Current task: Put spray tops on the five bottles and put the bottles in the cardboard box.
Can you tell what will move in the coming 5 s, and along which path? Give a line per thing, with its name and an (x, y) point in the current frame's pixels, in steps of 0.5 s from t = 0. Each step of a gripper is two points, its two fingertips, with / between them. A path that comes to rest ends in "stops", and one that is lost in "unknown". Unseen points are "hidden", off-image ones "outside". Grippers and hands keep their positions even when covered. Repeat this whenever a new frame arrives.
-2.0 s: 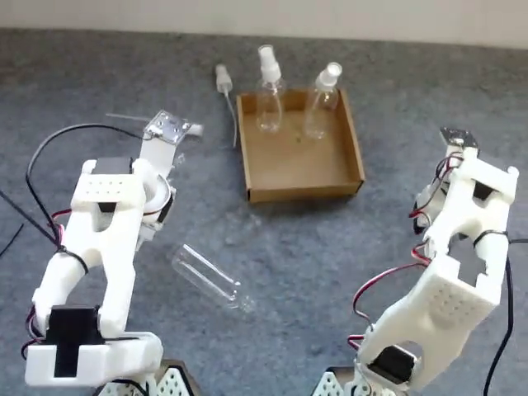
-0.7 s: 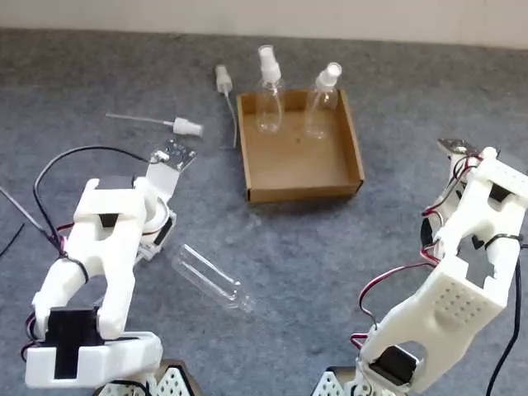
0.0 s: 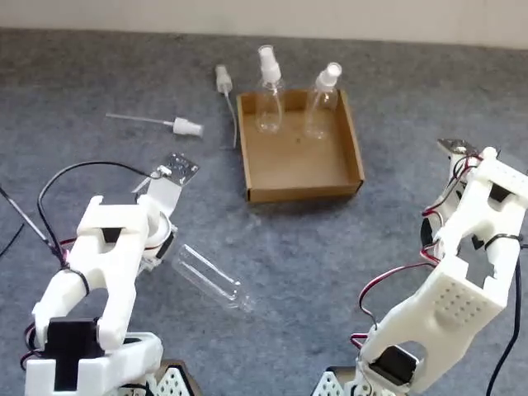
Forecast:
white spray top with tube: hidden (125, 247) (144, 216) (163, 184) (192, 146) (261, 86) (306, 101) (318, 109) (306, 142) (296, 181) (297, 183)
clear plastic bottle: hidden hidden hidden hidden (331, 182) (290, 219) (291, 223) (291, 224) (297, 224) stops
left gripper: (132, 255)/(144, 263) (130, 218)/(143, 224) (147, 180)/(164, 184) (165, 142)/(186, 145) (192, 99)/(217, 102) (257, 35)/(287, 40) (307, 50)/(336, 59) (324, 59)/(351, 69) (304, 105)/(329, 114) (289, 153)/(314, 162) (286, 139)/(313, 148)
right gripper: (427, 238)/(459, 245) (428, 238)/(459, 245) (389, 206)/(422, 209) (350, 174)/(386, 174) (310, 157)/(348, 153) (267, 200)/(308, 190) (267, 201)/(308, 190) (266, 201)/(309, 191) (273, 201)/(313, 189) stops

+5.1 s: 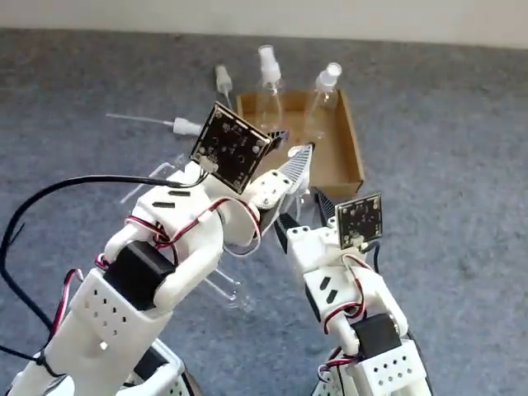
white spray top with tube: (298, 182) (299, 183) (299, 182) (297, 172) (274, 123) (236, 149) (256, 130) (277, 100) (274, 118) stops
clear plastic bottle: (299, 224) (299, 224) (299, 223) (296, 213) (272, 162) (240, 185) (255, 166) (275, 132) (273, 147) (271, 143) (272, 142)
left gripper: (286, 134)/(313, 144) (279, 134)/(306, 146) (260, 139)/(288, 151) (236, 152)/(264, 165) (208, 196)/(244, 213) (209, 203)/(245, 221) (180, 188)/(222, 206) (142, 182)/(179, 185) (148, 181)/(173, 181) stops
right gripper: (275, 200)/(314, 188) (274, 200)/(314, 189) (274, 198)/(315, 188) (272, 187)/(313, 177) (251, 143)/(294, 136) (216, 169)/(255, 159) (233, 147)/(272, 137) (257, 114)/(293, 109) (255, 127)/(290, 122) (253, 124)/(289, 118) (252, 124)/(292, 118)

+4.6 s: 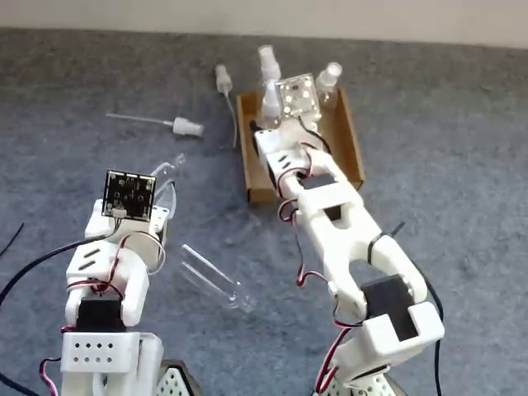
white spray top with tube: (270, 114) (272, 114) (274, 115) (277, 115) (280, 114) stops
left gripper: (148, 181)/(173, 181) (148, 181)/(173, 181) (148, 181)/(173, 181) (147, 169)/(172, 170) (144, 139)/(170, 142) (140, 109)/(168, 114) (186, 89)/(223, 89) (205, 83)/(243, 82) (206, 84)/(239, 82) (196, 85)/(227, 82) (193, 86)/(224, 82)
right gripper: (252, 123)/(289, 117) (252, 125)/(293, 118) (252, 127)/(298, 119) (258, 135)/(306, 127) (272, 152)/(319, 144) (287, 169)/(332, 161) (285, 200)/(327, 189) (285, 213)/(325, 200) stops

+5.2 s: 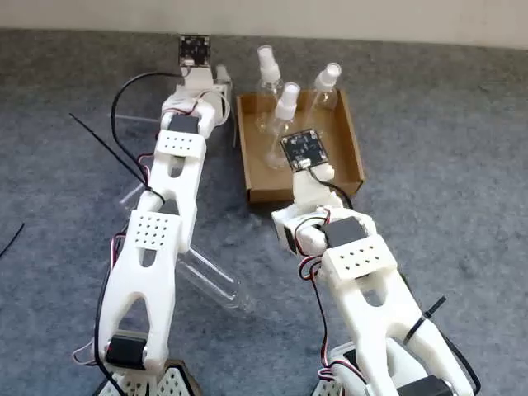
white spray top with tube: (228, 98) (214, 101) hidden hidden hidden (60, 242) (64, 243) (68, 245) stops
clear plastic bottle: (213, 278) (213, 278) (213, 278) (213, 278) (213, 278) (227, 274) (296, 255) (365, 236) (414, 228) (435, 237) (456, 246)
left gripper: (200, 86)/(229, 83) (210, 86)/(226, 87) (160, 93)/(177, 93) (97, 101)/(114, 101) (20, 158)/(36, 161) (55, 229)/(69, 236) (58, 230)/(72, 238) (62, 232)/(76, 240) stops
right gripper: (285, 213)/(325, 200) (285, 213)/(325, 200) (285, 213)/(325, 200) (282, 219)/(322, 206) (260, 250)/(298, 232) (224, 264)/(257, 239) (288, 244)/(320, 230) (351, 225)/(383, 221) (399, 218)/(429, 219) (423, 232)/(449, 227) (446, 246)/(470, 235)

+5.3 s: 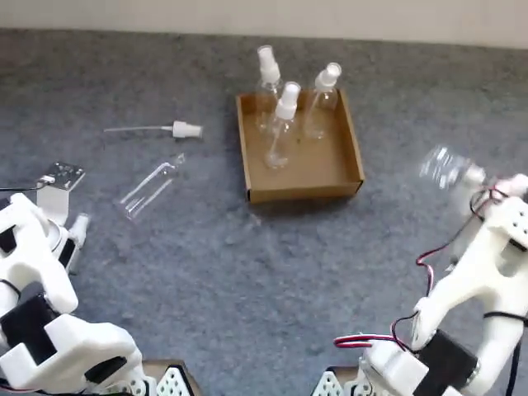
white spray top with tube: (70, 246) (70, 246) (70, 246) (87, 259) (104, 265) (107, 257) (107, 250) (106, 245) (106, 245) (99, 248) (66, 220)
clear plastic bottle: (469, 252) (460, 264) (452, 276) (432, 274) (423, 263) (425, 256) (426, 254) (425, 254) (422, 254) (422, 254) (420, 247)
left gripper: (64, 233)/(78, 242) (59, 239)/(72, 247) (54, 246)/(67, 252) (74, 247)/(90, 251) (86, 243)/(119, 254) (73, 229)/(117, 243) (60, 218)/(103, 225) (71, 225)/(106, 224) (73, 217)/(109, 206) (82, 217)/(103, 213) (56, 186)/(76, 184)
right gripper: (460, 254)/(482, 239) (454, 270)/(474, 252) (447, 285)/(465, 264) (418, 274)/(446, 272) (405, 255)/(437, 263) (407, 245)/(440, 252) (409, 243)/(441, 249) (407, 243)/(441, 249) (398, 244)/(437, 251) (398, 253)/(436, 256) (402, 241)/(436, 248)

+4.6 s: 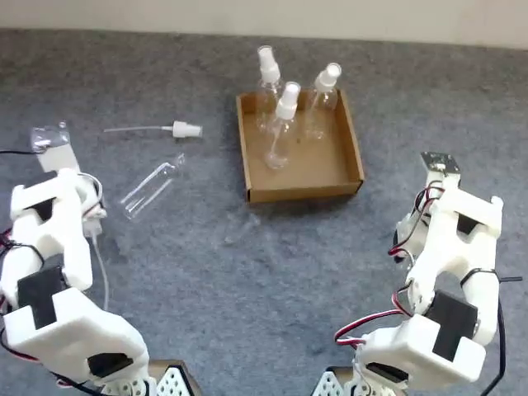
white spray top with tube: (97, 249) (58, 213) (56, 209) (60, 210) (75, 219) (94, 226) (119, 230) (144, 234) (137, 209) (189, 156) (240, 98)
clear plastic bottle: (422, 254) (419, 246) hidden hidden hidden (438, 181) (443, 162) (449, 144) (386, 168) (315, 210) (286, 221)
left gripper: (83, 217)/(101, 214) (50, 178)/(69, 177) (50, 174)/(70, 173) (56, 173)/(78, 174) (74, 176)/(95, 179) (94, 182)/(115, 186) (119, 192)/(140, 197) (144, 201)/(164, 207) (139, 165)/(163, 171) (184, 102)/(215, 109) (227, 44)/(263, 48)
right gripper: (398, 256)/(436, 257) (403, 238)/(436, 246) (387, 281)/(424, 287) (386, 282)/(424, 287) (407, 220)/(441, 226) (420, 177)/(453, 183) (424, 162)/(457, 168) (427, 147)/(461, 152) (363, 145)/(400, 145) (294, 197)/(333, 187) (261, 214)/(304, 201)

